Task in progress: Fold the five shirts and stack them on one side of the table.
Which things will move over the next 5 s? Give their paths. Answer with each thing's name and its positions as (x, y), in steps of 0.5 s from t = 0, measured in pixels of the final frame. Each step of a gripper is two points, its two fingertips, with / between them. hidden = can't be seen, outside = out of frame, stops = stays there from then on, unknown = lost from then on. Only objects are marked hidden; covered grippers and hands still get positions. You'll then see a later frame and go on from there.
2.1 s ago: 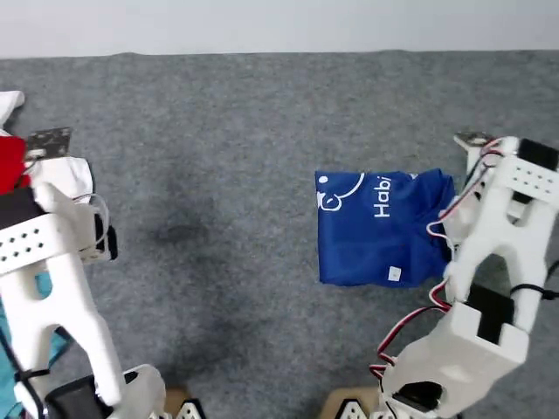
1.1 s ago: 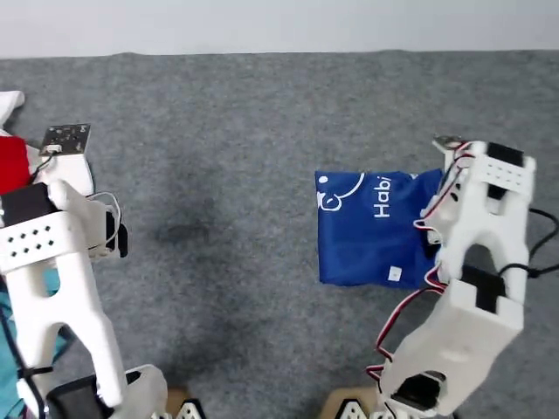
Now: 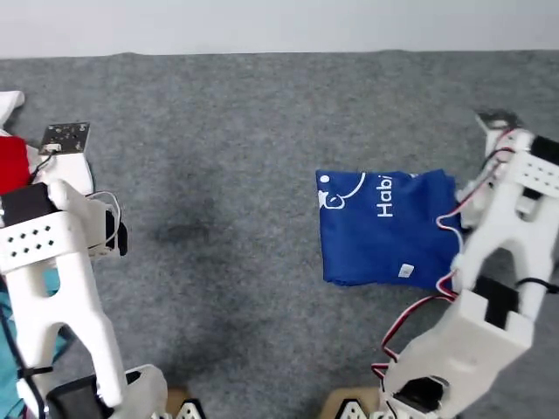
left gripper: (108, 247)/(97, 250) (108, 246)/(97, 249) (108, 246)/(97, 249) (108, 246)/(97, 249) (108, 246)/(97, 249) (103, 248)/(91, 251) (86, 255)/(75, 259) stops
right gripper: (467, 226)/(478, 229) (429, 208)/(440, 208) (427, 199)/(437, 198) (429, 186)/(439, 186) (428, 178)/(439, 177) (413, 191)/(425, 194) (411, 207)/(424, 211) (399, 245)/(415, 255) (379, 249)/(397, 269) (365, 246)/(388, 271) (369, 236)/(394, 265)

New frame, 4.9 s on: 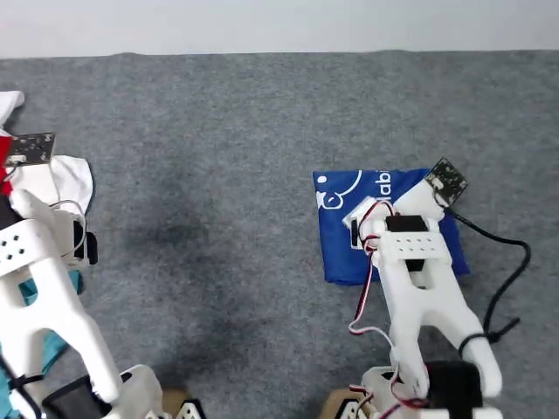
blue printed shirt: (390, 226) (390, 224) (397, 216) (445, 220) (494, 224) (534, 231) (543, 244) (552, 257) (553, 261) (546, 262) (542, 262)
right gripper: (366, 236)/(393, 268) (381, 235)/(397, 253) (405, 235)/(414, 244) (457, 241)/(465, 250) (508, 247)/(515, 257) (549, 252)/(556, 262) outside outside outside (505, 228)/(516, 236) (502, 222)/(512, 228)

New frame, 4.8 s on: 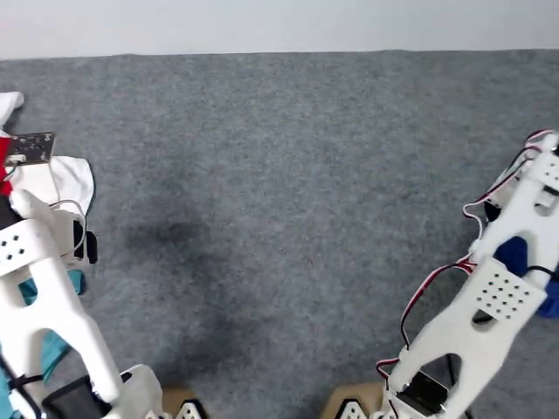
blue printed shirt: (541, 263) (543, 261) (536, 260) (533, 259) stops
left gripper: (83, 257)/(73, 260) (83, 257)/(73, 260) (83, 257)/(73, 260) (84, 255)/(74, 259) (88, 253)/(77, 256) (93, 250)/(83, 252) (93, 250)/(83, 252) (93, 250)/(83, 252) (94, 253)/(84, 255) (95, 255)/(84, 258) (89, 268)/(78, 272)
right gripper: (494, 223)/(505, 229) (513, 221)/(523, 227) (512, 215)/(524, 221) (520, 230)/(532, 239) (531, 258)/(542, 269) (528, 273)/(538, 283) (543, 261)/(552, 270) outside outside (544, 207)/(554, 214) (536, 209)/(546, 216)

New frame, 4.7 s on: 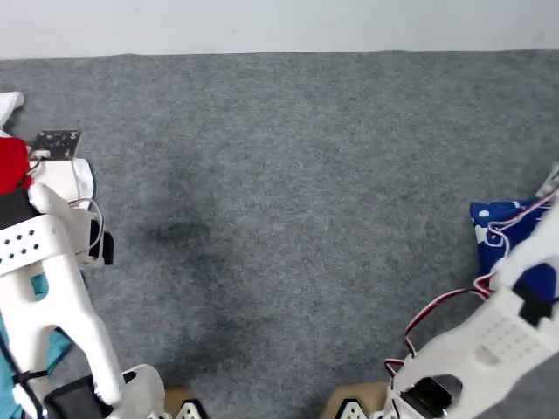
teal shirt: (24, 330) (24, 330) (24, 330) (24, 330) (24, 330) (24, 330) (24, 330) (24, 330) (24, 330) (24, 328) (27, 308)
left gripper: (95, 257)/(85, 259) (84, 276)/(74, 280) (74, 296)/(64, 302) (66, 308)/(57, 315) (65, 310)/(55, 317) (65, 310)/(55, 317) (65, 310)/(55, 317) (65, 310)/(55, 317) (49, 308)/(37, 321) (14, 342)/(8, 355) (10, 294)/(4, 303)
right gripper: (544, 207)/(554, 214) (531, 210)/(541, 217) (518, 214)/(528, 220) (495, 217)/(505, 223) (479, 211)/(490, 216) (500, 213)/(510, 218) (515, 240)/(525, 247) (517, 251)/(527, 258) (514, 263)/(523, 271) (488, 294)/(497, 303) (482, 301)/(491, 310)

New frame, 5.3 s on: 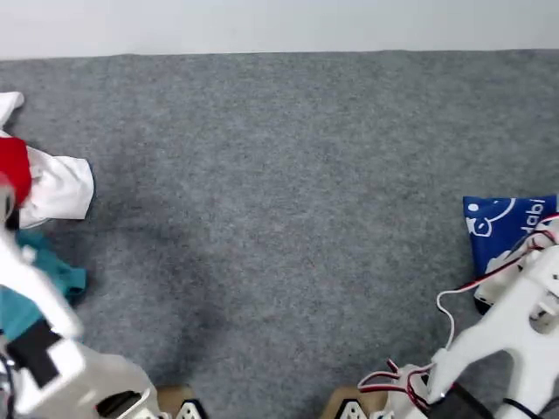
teal shirt: (29, 294) (112, 266) (195, 237) (195, 237) (195, 237) (195, 237) (195, 237) (195, 237) (195, 237) stops
left gripper: (12, 253)/(5, 258) (73, 238)/(60, 241) (134, 223)/(115, 224) (167, 215)/(146, 210) (199, 207)/(176, 196) (197, 196)/(178, 184) (194, 196)/(175, 184) (196, 216)/(172, 204) (194, 192)/(178, 183) (189, 182)/(176, 176) (143, 187)/(131, 186)
right gripper: (481, 302)/(490, 311) (481, 302)/(490, 311) (481, 302)/(490, 311) (459, 297)/(469, 305) (437, 292)/(447, 299) (442, 296)/(453, 302) (446, 299)/(457, 306) (446, 299)/(457, 306) (446, 299)/(457, 306) (446, 299)/(457, 306) (406, 262)/(418, 265)

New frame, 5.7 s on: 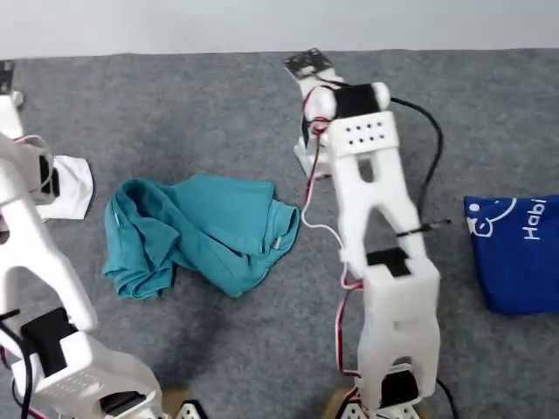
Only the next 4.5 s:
teal shirt: (197, 233) (197, 233) (197, 233) (200, 229) (202, 225) (221, 227) (253, 237) (275, 244) (274, 248) (273, 251)
left gripper: (46, 208)/(33, 213) (49, 219)/(36, 224) (48, 222)/(35, 228) (49, 223)/(36, 228) (51, 224)/(38, 229) (79, 234)/(64, 237) (129, 252)/(113, 250) (169, 274)/(151, 266) (187, 302)/(169, 287) (202, 326)/(184, 306)
right gripper: (315, 181)/(331, 175) (284, 188)/(303, 180) (263, 201)/(283, 193) (265, 187)/(280, 180) (268, 171)/(278, 166) (303, 168)/(311, 162) (364, 174)/(373, 169) (401, 178)/(410, 172) (389, 177)/(398, 171) (378, 175)/(387, 169)

